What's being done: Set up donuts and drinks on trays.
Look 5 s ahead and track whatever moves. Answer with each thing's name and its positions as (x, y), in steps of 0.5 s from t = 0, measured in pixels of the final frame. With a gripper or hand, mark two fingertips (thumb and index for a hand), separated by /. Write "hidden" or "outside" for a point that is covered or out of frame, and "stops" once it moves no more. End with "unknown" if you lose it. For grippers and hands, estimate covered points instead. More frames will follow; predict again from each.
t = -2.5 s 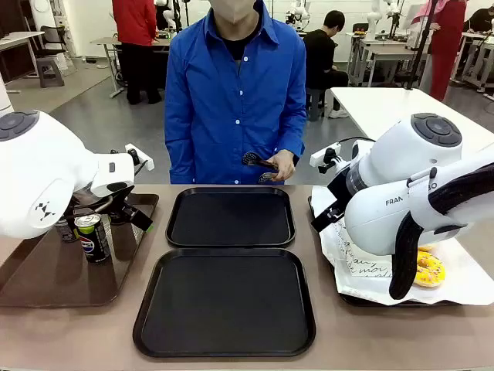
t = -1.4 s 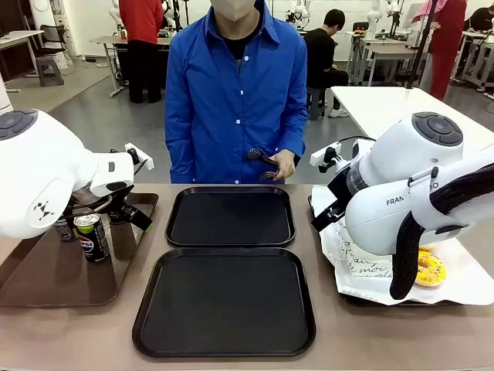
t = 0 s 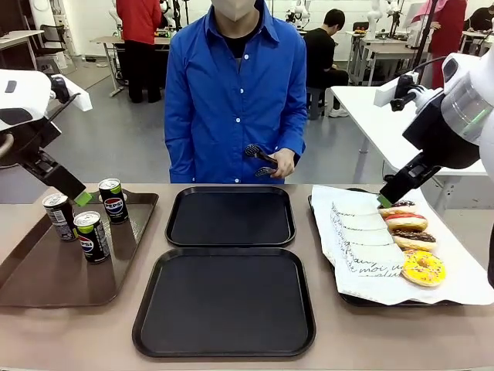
donut with dark purple topping: (397, 209) (397, 209) (397, 209) (397, 209) (397, 209) (397, 209) (397, 209) (394, 207) (391, 192) (383, 171) (374, 160)
metal serving tongs: (269, 162) (269, 162) (268, 163) (269, 163) (297, 161) (363, 159) (423, 167) (431, 173) (417, 164) (393, 157) (377, 157)
hand on the left: outside outside outside outside outside outside outside outside (190, 195)/(184, 204) (207, 173)/(206, 183) (266, 175)/(272, 183)
hand on the right: (268, 157)/(271, 176) (267, 158)/(271, 177) (267, 158)/(272, 177) (269, 159)/(274, 177) (299, 157)/(305, 173) (371, 151)/(379, 162) (423, 160)/(437, 174) (429, 168)/(442, 181) (418, 156)/(430, 165) (390, 153)/(403, 165) (368, 158)/(378, 172)
robot's left gripper: (84, 201)/(55, 178) (86, 185)/(61, 181) (6, 152)/(10, 184) outside outside outside outside outside outside (59, 157)/(29, 185) (80, 192)/(42, 209)
robot's right gripper: (417, 177)/(384, 202) (423, 188)/(389, 194) outside/(487, 212) outside outside outside stops

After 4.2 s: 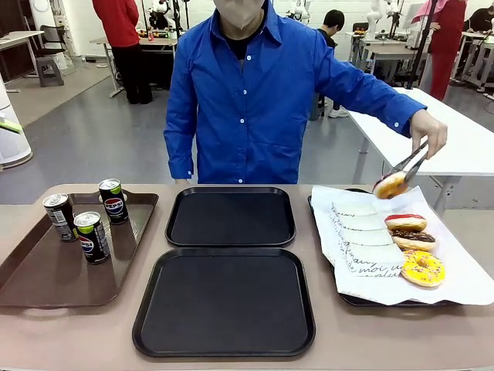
black and lime Pepsi can: (93, 237) (93, 237) (93, 237) (93, 237) (93, 237) (93, 237) (93, 237) (93, 237) (94, 238) (94, 239) (83, 220)
donut with dark purple topping: (391, 185) (377, 162) (372, 158) (345, 151) (304, 142) (260, 147) (229, 166) (228, 173) (249, 233) (274, 297) (274, 310)
white paper holder with script: (356, 213) (356, 213) (356, 213) (320, 205) (260, 191) (226, 183) (229, 182) (230, 186) (251, 250) (274, 311) (275, 323)
metal serving tongs: (411, 160) (381, 155) (374, 158) (352, 156) (321, 152) (291, 153) (272, 160) (283, 152) (305, 155) stops
hand on the left: (190, 195)/(184, 204) (218, 158)/(221, 169) (298, 186)/(306, 192) (298, 189)/(304, 197) (244, 176)/(245, 189) (213, 166)/(211, 181) (212, 165)/(212, 178) (211, 169)/(212, 181) (228, 225)/(230, 245) (250, 288)/(251, 311) (238, 256)/(239, 271)
hand on the right: (415, 151)/(428, 158) (374, 154)/(387, 169) (364, 160)/(372, 174) (346, 160)/(350, 173) (322, 154)/(323, 167) (298, 153)/(296, 164) (281, 156)/(278, 165) (291, 154)/(288, 168) (303, 159)/(300, 173) stops
robot's left gripper: (16, 130)/outside (76, 177)/(41, 198) (79, 191)/(41, 208) (78, 192)/(41, 209) (85, 200)/(42, 207) (103, 201)/(60, 201) (106, 213)/(65, 213) (109, 224)/(68, 225) (99, 232)/(90, 232) (104, 232)/(79, 233) (98, 212)/(71, 212)

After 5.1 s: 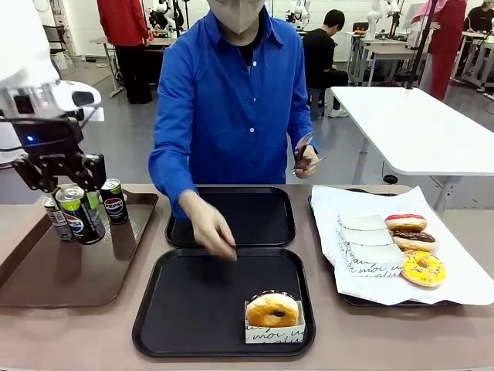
black and lime Pepsi can: (80, 215) (70, 215) (93, 233) (167, 254) (188, 265) (191, 269) stops
red glazed donut: (406, 223) (406, 223) (406, 223) (406, 223) (406, 223) (406, 223) (406, 223) (405, 220) (398, 201) (392, 183) (363, 166)
metal serving tongs: (306, 156) (291, 153) (276, 147) (272, 146) (283, 148) (326, 157) (388, 170) (436, 179) (423, 169) (411, 159) (360, 158)
hand on the left: (234, 244)/(235, 258) (183, 182)/(177, 191) (175, 189)/(170, 199) outside outside outside outside (195, 189)/(189, 198) (193, 182)/(188, 191) (191, 175)/(187, 183) (228, 169)/(230, 176)
hand on the right: (299, 158)/(297, 172) (286, 158)/(284, 172) (270, 155)/(269, 168) (268, 155)/(266, 168) (279, 156)/(278, 169) (323, 161)/(326, 174) (388, 168)/(396, 182) (436, 172)/(448, 186) (421, 165)/(433, 176) (405, 157)/(417, 165) (349, 158)/(356, 169)
robot's left gripper: (93, 207)/(65, 207) (82, 206)/(53, 206) (102, 223)/(74, 219) (179, 258)/(157, 249) (204, 261)/(184, 253) (205, 263)/(178, 251) (200, 255)/(165, 240) (169, 236)/(131, 222) (140, 228)/(100, 219) (145, 230)/(105, 219) (145, 230)/(105, 219)

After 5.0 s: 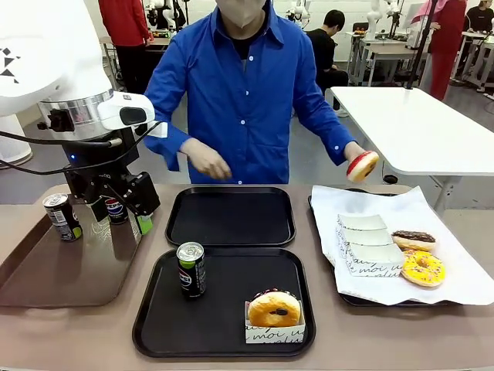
red glazed donut: (363, 166) (354, 160) (354, 156) (334, 149) (288, 147) (243, 157) (224, 168) (239, 182) (263, 220) stops
white paper holder with script: (361, 227) (361, 227) (360, 226) (290, 193) (239, 179) (225, 179) (227, 179) (240, 195) (265, 227) stops
metal serving tongs: (360, 158) (345, 164) (344, 162) (332, 159) (299, 158) (273, 160) (266, 162) (297, 151) (302, 151) (292, 150) (283, 148)
hand on the left: (228, 169)/(230, 176) (324, 199)/(331, 209) (340, 206)/(343, 216) (275, 181)/(274, 195) (227, 166)/(224, 180) (212, 162)/(210, 175) (211, 163)/(212, 175) (222, 182)/(225, 191) (245, 215)/(249, 230) outside outside
hand on the right: (349, 158)/(356, 169) (337, 161)/(342, 173) (335, 158)/(341, 171) (327, 160)/(328, 172) (303, 158)/(303, 170) (280, 156)/(279, 167) (269, 158)/(269, 167) (294, 155)/(294, 170) (296, 155)/(297, 168) (286, 153)/(287, 166) (276, 152)/(277, 165)
robot's left gripper: (145, 230)/(105, 219) (75, 172)/(25, 169) (37, 153)/outside (33, 148)/outside (41, 151)/outside (58, 175)/(16, 177) (65, 190)/(25, 193) (71, 200)/(32, 202) (76, 206)/(39, 208) (74, 211)/(45, 213) (67, 212)/(55, 213)

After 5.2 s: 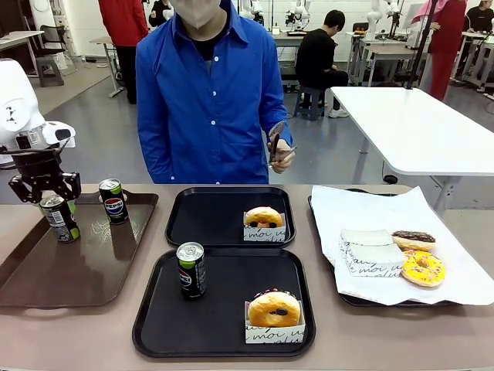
black and lime Pepsi can: (60, 219) (47, 206) (19, 189) (17, 192) (21, 192) (58, 194) (117, 196) (123, 206) (0, 220) (35, 210) (70, 200)
chocolate topped donut: (414, 241) (414, 241) (414, 241) (414, 241) (414, 241) (414, 241) (414, 241) (414, 241) (414, 241) (410, 235) (406, 230)
white paper holder with script: (367, 243) (367, 243) (367, 243) (367, 243) (367, 243) (364, 238) (360, 230) (242, 182) (214, 170) (221, 168) (228, 166)
metal serving tongs: (279, 148) (281, 146) (290, 148) (306, 149) (318, 147) (327, 146) (334, 148) (352, 162) (418, 183) (428, 187) (438, 191)
hand on the left: outside outside (180, 184)/(175, 194) (206, 161)/(205, 171) (279, 183)/(286, 195) (327, 207)/(334, 220) (338, 215)/(343, 230) (223, 168)/(225, 184) (204, 156)/(199, 172) (210, 154)/(206, 170) (215, 152)/(213, 168)
hand on the right: (272, 151)/(272, 165) (273, 150)/(274, 164) (282, 152)/(282, 166) (297, 153)/(297, 167) (307, 151)/(308, 164) (314, 150)/(316, 162) (320, 151)/(322, 162) (340, 160)/(347, 172) (415, 173)/(439, 184) (426, 177)/(445, 190) (436, 180)/(450, 196)
robot's left gripper: (63, 213)/(58, 214) (64, 199)/(39, 201) (30, 179)/(1, 179) (30, 183)/(2, 184) (31, 182)/(2, 183) (67, 180)/(42, 178) (125, 188)/(103, 184) (139, 200)/(120, 194) (1, 208)/outside (22, 208)/(3, 199) (84, 195)/(67, 187)

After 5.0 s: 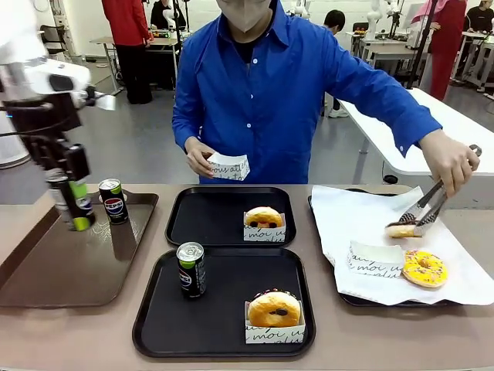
black and lime Pepsi can: (70, 200) (131, 193) (160, 194) (158, 198) (108, 213) (58, 228) (29, 237) (29, 237) (51, 216) (80, 195) (93, 192)
chocolate topped donut: (406, 230) (337, 170) (246, 145) (242, 165) (251, 177) (259, 189) (264, 196) stops
white paper holder with script: (228, 166) (235, 170) (239, 171) (244, 174) (252, 185) (259, 195) (264, 202) stops
metal serving tongs: (438, 191) (367, 153) (288, 137) (284, 140) (289, 131) (295, 123) (297, 117) (292, 116) (302, 121) (321, 126) (333, 128)
hand on the left: (215, 152)/(213, 168) (221, 157)/(221, 170) (224, 157)/(224, 170) (222, 161)/(222, 174) (206, 172)/(203, 184) (189, 184)/(184, 193) (179, 191)/(173, 199) outside outside (239, 169)/(237, 177) (306, 197)/(311, 205)
hand on the right: (436, 180)/(450, 196) (373, 143)/(381, 151) (297, 132)/(297, 142) (293, 134)/(295, 145) (294, 130)/(299, 142) (296, 126)/(303, 139) (295, 123)/(302, 137) (290, 122)/(296, 137) (296, 126)/(304, 141) (309, 132)/(317, 145) (319, 134)/(324, 145)
robot's left gripper: (84, 195)/(67, 187) (144, 189)/(128, 182) (172, 191)/(155, 184) (179, 196)/(163, 189) (124, 202)/(107, 192) (40, 231)/(23, 219) (40, 233)/(24, 220) (40, 233)/(24, 220) (47, 225)/(29, 212) (102, 187)/(85, 177) (106, 189)/(88, 180)

